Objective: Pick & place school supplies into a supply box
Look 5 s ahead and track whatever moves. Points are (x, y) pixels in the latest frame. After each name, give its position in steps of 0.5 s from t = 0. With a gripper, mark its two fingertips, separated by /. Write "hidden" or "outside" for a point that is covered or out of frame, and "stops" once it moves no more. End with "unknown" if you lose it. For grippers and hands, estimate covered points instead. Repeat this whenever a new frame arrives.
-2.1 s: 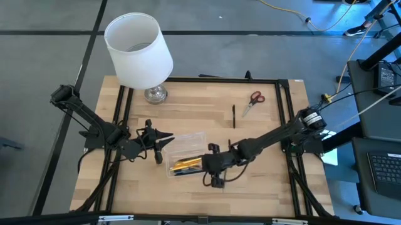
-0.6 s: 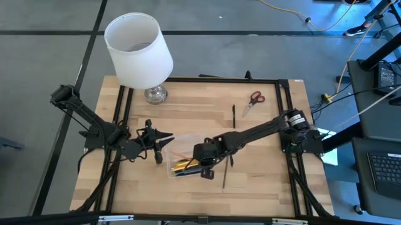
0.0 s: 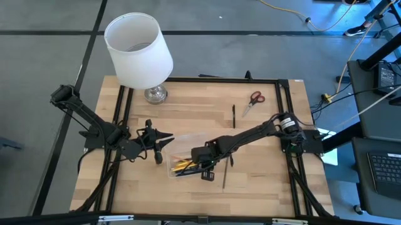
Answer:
robot's right gripper: (204, 168)/(204, 166) (203, 168)/(203, 166) (203, 168)/(203, 166) (203, 168)/(204, 165) (208, 168)/(209, 165) (228, 167)/(229, 164) (228, 168)/(231, 160) (233, 157)/(237, 149) (228, 162)/(234, 156) stops

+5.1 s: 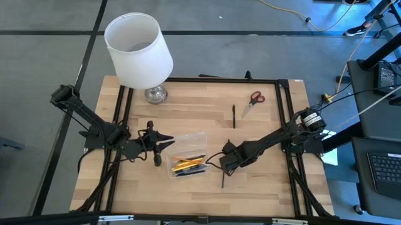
black pen: (231, 153) (232, 154) (225, 155) (207, 160) (194, 165) (191, 163) (191, 163) (191, 165) (190, 169) stops
robot's right gripper: (231, 162)/(235, 158) (233, 161)/(235, 159) (238, 158)/(239, 156) (209, 163)/(210, 161) (199, 167)/(199, 164) (199, 166)/(199, 163) (199, 166)/(199, 164) (199, 166)/(199, 164) (204, 165)/(204, 161) (232, 156)/(231, 151) (225, 168)/(222, 164)

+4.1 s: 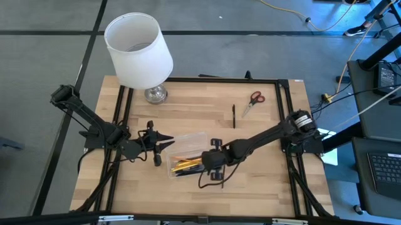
dark gray pencil: (224, 172) (224, 172) (224, 172) (224, 172) (224, 172) (224, 172) (224, 172) (224, 171) (223, 171) (219, 169) (215, 171)
robot's right gripper: (207, 164)/(207, 159) (231, 158)/(230, 154) (225, 169)/(221, 166) (226, 165)/(222, 163) (226, 162)/(222, 160) (226, 163)/(222, 160) (226, 164)/(222, 162) (226, 165)/(223, 163) (226, 164)/(223, 162) (226, 164)/(225, 164) (223, 168)/(222, 167)

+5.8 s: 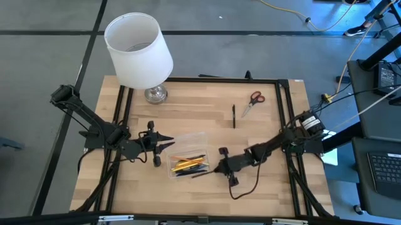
dark gray pencil: (209, 173) (211, 178) (212, 178) (213, 179) (214, 179) (214, 179) (208, 168) (201, 163) (194, 161) stops
robot's right gripper: (219, 175)/(219, 173) (222, 180)/(221, 178) (221, 179)/(220, 177) (220, 179)/(220, 178) (221, 180)/(221, 179) (222, 179)/(221, 178) (216, 169)/(216, 168) (204, 164)/(204, 162) (201, 163)/(201, 161) stops

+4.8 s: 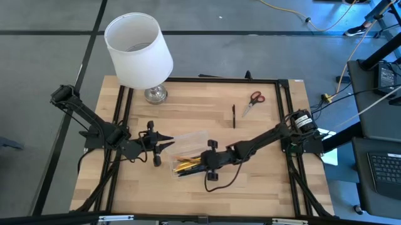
robot's right gripper: (200, 164)/(200, 160) (210, 164)/(209, 158) (228, 160)/(227, 154) (246, 111)/(250, 108) (237, 102)/(241, 99) (223, 99)/(226, 97) (230, 103)/(233, 102) (231, 104)/(234, 102) (232, 105)/(240, 101) (232, 110)/(239, 107) (234, 111)/(237, 110)

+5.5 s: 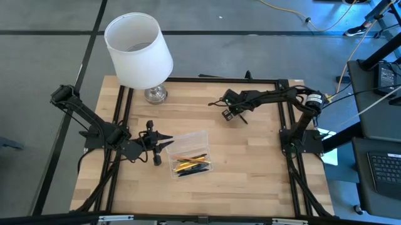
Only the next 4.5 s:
dark brown pen: (239, 116) (236, 114) (221, 116) (203, 144) (194, 156) (190, 160) (190, 160) (190, 160) (189, 164) (189, 164)
robot's right gripper: (233, 110)/(235, 109) (227, 107)/(229, 106) (215, 118)/(215, 116) (199, 148)/(199, 146) (188, 160)/(188, 158) (187, 162)/(187, 160) (187, 162)/(187, 160) (187, 162)/(187, 160) (187, 162)/(187, 159) (211, 157)/(210, 153)

